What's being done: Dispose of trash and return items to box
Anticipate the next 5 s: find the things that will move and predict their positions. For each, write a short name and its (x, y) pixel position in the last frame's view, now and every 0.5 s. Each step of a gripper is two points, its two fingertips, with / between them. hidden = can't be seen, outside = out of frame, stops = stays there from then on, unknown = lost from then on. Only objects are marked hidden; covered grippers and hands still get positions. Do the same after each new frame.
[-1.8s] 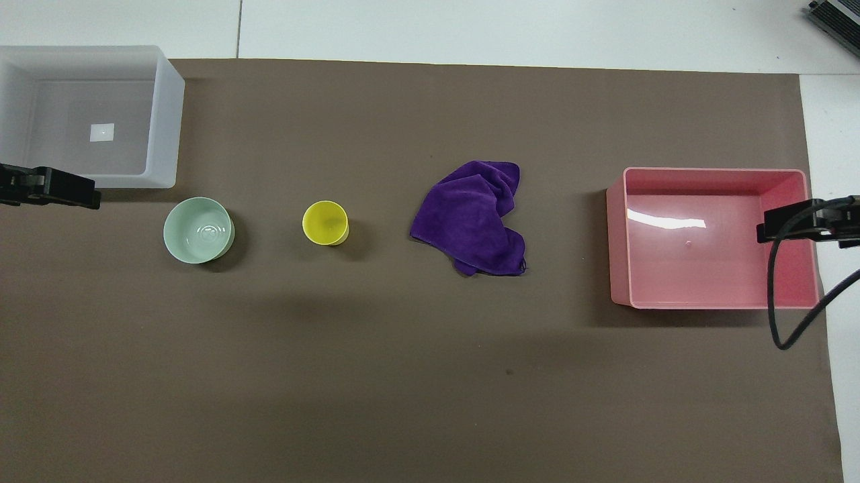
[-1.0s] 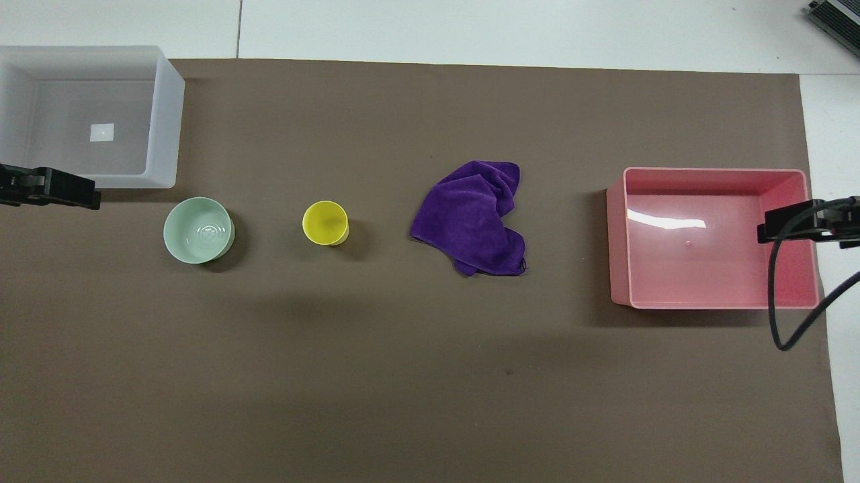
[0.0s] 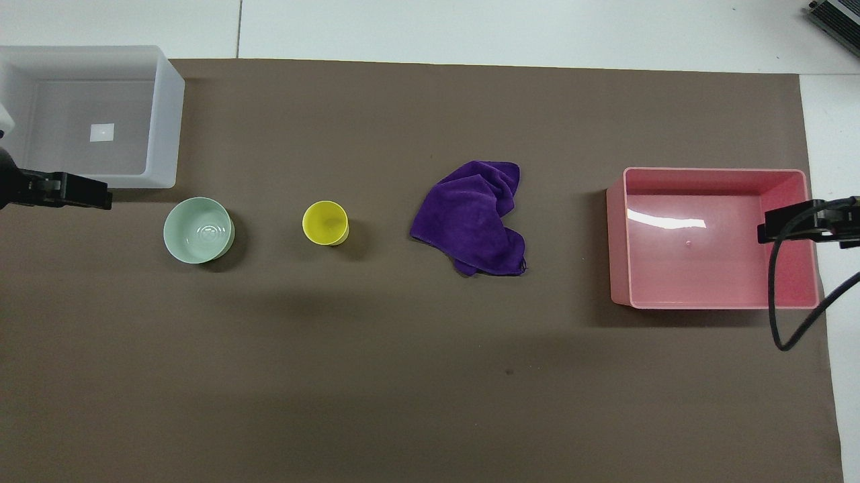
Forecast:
pale green bowl: (199, 231) (199, 231) (199, 231) (199, 231) (199, 231) (210, 232) (165, 182) (125, 144) (99, 102) (88, 110) (86, 113)
robot's left gripper: (106, 200)/(34, 197) (134, 210)/(69, 208) (177, 231)/(122, 231) (201, 239)/(151, 240) (203, 241)/(171, 242) (181, 231)/(179, 231) (137, 187)/(135, 187) (92, 149)/(90, 149) (69, 110)/(67, 110) (58, 121)/(56, 121) (66, 126)/(64, 126)
robot's right gripper: (842, 239)/(764, 234) (842, 239)/(765, 234) (842, 239)/(765, 234) (842, 239)/(765, 234) (842, 239)/(765, 234) (843, 239)/(765, 234) (843, 239)/(765, 234) (843, 239)/(765, 234) (843, 239)/(765, 234) (851, 242)/(773, 236) (790, 218)/(717, 212)

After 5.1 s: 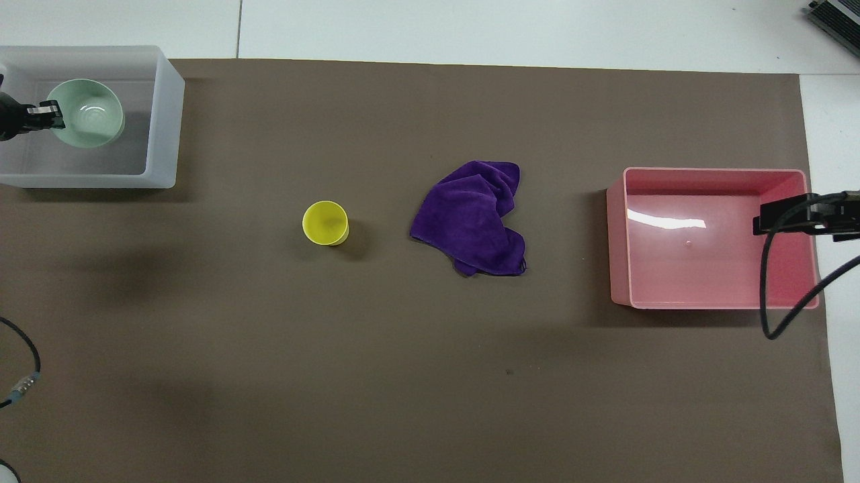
pale green bowl: (86, 114) (99, 129) (99, 129) (99, 129) hidden (99, 129) stops
yellow cup: (325, 223) (325, 223) (325, 223) (325, 223) (325, 223) (325, 223) (325, 223) (323, 224) (290, 194) (143, 125) (80, 111)
purple cloth: (472, 219) (472, 219) (472, 219) (472, 219) (476, 213) (480, 211) (548, 216) (645, 215) (724, 218) (715, 237) (690, 241)
robot's left gripper: (70, 128)/(68, 129) (77, 116)/(44, 124) (80, 95)/(28, 102) (136, 122)/(79, 122) (252, 166)/(196, 166) (311, 213)/(261, 213) (326, 232)/(284, 231) (310, 226)/(309, 226) (250, 173)/(249, 173) (112, 124)/(110, 124) (56, 110)/(54, 110)
robot's right gripper: (741, 206)/(671, 201) (612, 183)/(554, 180) (534, 191)/(485, 194) (508, 214)/(463, 220) (500, 224)/(475, 227) (499, 218)/(495, 218) (564, 216)/(559, 215) (688, 210)/(682, 209) (775, 222)/(770, 221) (736, 239)/(731, 239) (707, 240)/(700, 240)

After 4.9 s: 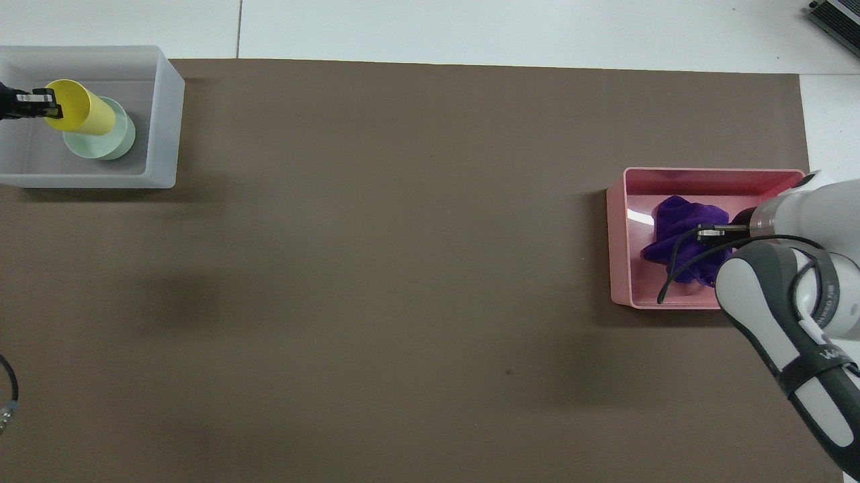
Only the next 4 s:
yellow cup: (79, 109) (83, 123) (93, 131) stops
robot's left gripper: (57, 110)/(56, 110) (59, 126)/(58, 127) (77, 135)/(76, 135) (85, 128)/(58, 134) (100, 130)/(45, 131) (139, 195)/(78, 189) (115, 183)/(44, 173) (111, 195)/(39, 187) (108, 202)/(36, 198)
robot's right gripper: (709, 240)/(704, 240) (724, 235)/(682, 232) (742, 214)/(685, 209) (718, 229)/(655, 222) (796, 226)/(721, 218) (814, 235)/(737, 228) (811, 242)/(735, 238) (821, 243)/(746, 240) (823, 244)/(747, 240)

